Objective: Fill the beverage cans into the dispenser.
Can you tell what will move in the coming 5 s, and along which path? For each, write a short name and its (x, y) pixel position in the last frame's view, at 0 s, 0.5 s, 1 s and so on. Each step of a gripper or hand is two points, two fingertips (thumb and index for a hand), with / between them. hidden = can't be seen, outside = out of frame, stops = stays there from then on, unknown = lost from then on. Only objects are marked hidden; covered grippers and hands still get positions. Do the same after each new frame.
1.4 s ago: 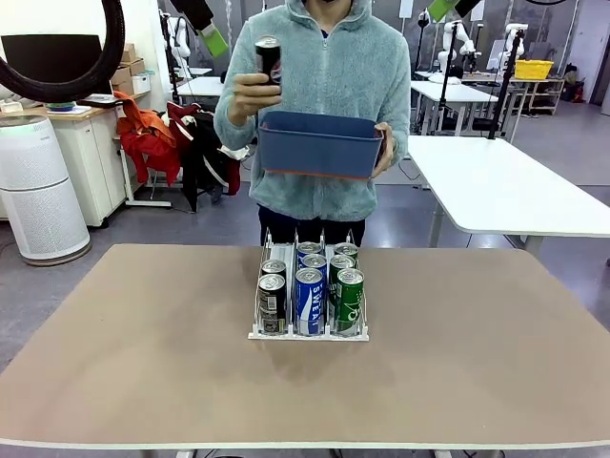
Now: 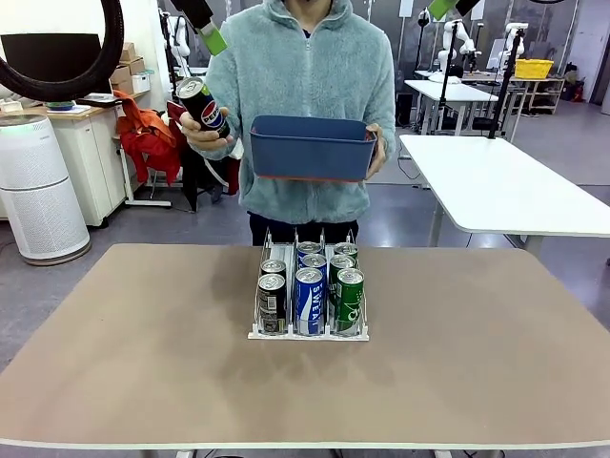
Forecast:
hand on the right: (367, 127)/(373, 167) (369, 128)/(374, 168) (370, 130)/(375, 169) (369, 131)/(374, 170) (367, 130)/(372, 170) (368, 130)/(373, 170) (371, 130)/(376, 169) (375, 130)/(379, 169) (377, 131)/(381, 170) stops
robot's left gripper: (220, 51)/(205, 32) (220, 51)/(205, 32) (220, 51)/(204, 31) (210, 36)/(186, 20) (223, 53)/(194, 40) (217, 73)/(187, 60) (216, 74)/(186, 61) (214, 88)/(183, 76) (216, 101)/(185, 88) (218, 105)/(187, 92) (221, 107)/(190, 95)

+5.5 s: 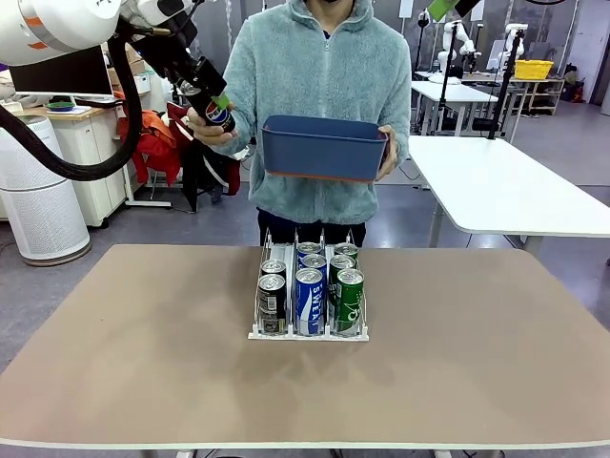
black Pepsi can: (209, 107) (210, 107) (209, 111) (206, 108) (208, 111) (209, 114) (209, 114) (210, 117) (218, 132) (234, 198) (232, 243)
hand on the left: (233, 105)/(204, 123) (234, 105)/(205, 123) (233, 109)/(204, 127) (229, 106)/(202, 124) (232, 106)/(201, 125) (234, 96)/(187, 122) (246, 110)/(229, 143) (258, 122)/(265, 160) (268, 124)/(272, 161) stops
robot's left gripper: (224, 105)/(193, 93) (214, 104)/(212, 103) (221, 109)/(202, 101) (218, 107)/(200, 98) (221, 109)/(202, 100) (221, 110)/(202, 102) (221, 110)/(202, 102) (221, 110)/(202, 102) (226, 122)/(208, 115) (246, 190)/(227, 183) (246, 237)/(223, 233)

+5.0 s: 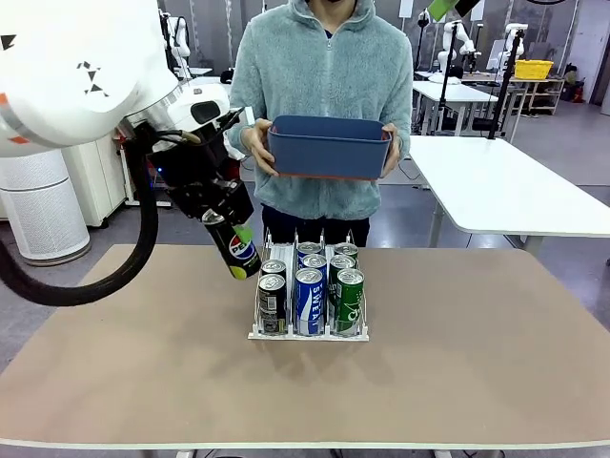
black Pepsi can: (232, 243) (231, 245) (241, 256) (266, 280) (268, 286) (268, 290) (267, 300) (269, 303) (268, 302) (267, 292) (271, 285)
robot's left gripper: (246, 237)/(223, 233) (245, 241)/(222, 237) (260, 251)/(234, 246) (281, 282)/(253, 269) (283, 287)/(257, 272) (283, 287)/(259, 272) (280, 300)/(257, 286) (282, 301)/(259, 289) (280, 303)/(259, 291) (277, 291)/(256, 280) (280, 284)/(260, 275)

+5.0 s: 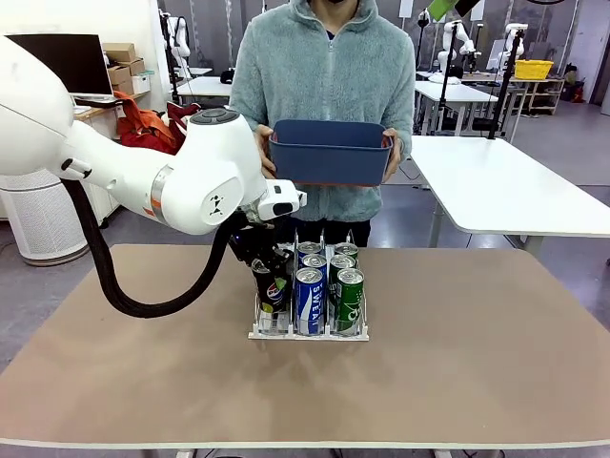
black Pepsi can: (271, 285) (274, 290) (274, 297) (274, 303) stops
robot's left gripper: (280, 284)/(260, 275) (286, 289)/(267, 279) (287, 299)/(268, 288) (285, 301)/(266, 290) (285, 305)/(261, 292) (287, 303)/(255, 286) (288, 300)/(255, 284) (288, 301)/(255, 285) (276, 273)/(245, 258) (232, 217)/(204, 202) (214, 135)/(188, 116)

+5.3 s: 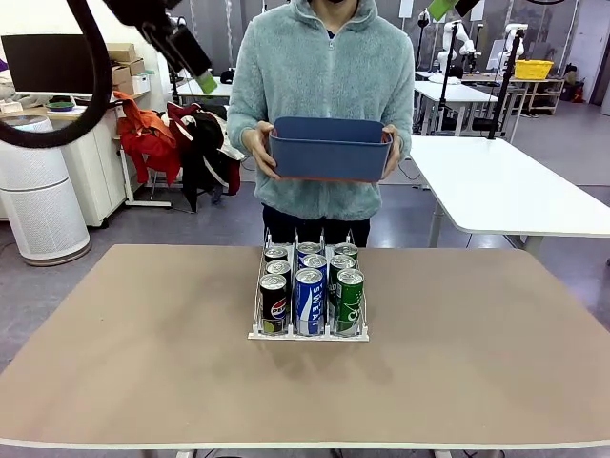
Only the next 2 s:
robot's left gripper: (210, 88)/(184, 67) (209, 42)/(181, 21) (211, 45)/(183, 24) (211, 45)/(183, 24) (215, 34)/(188, 13)

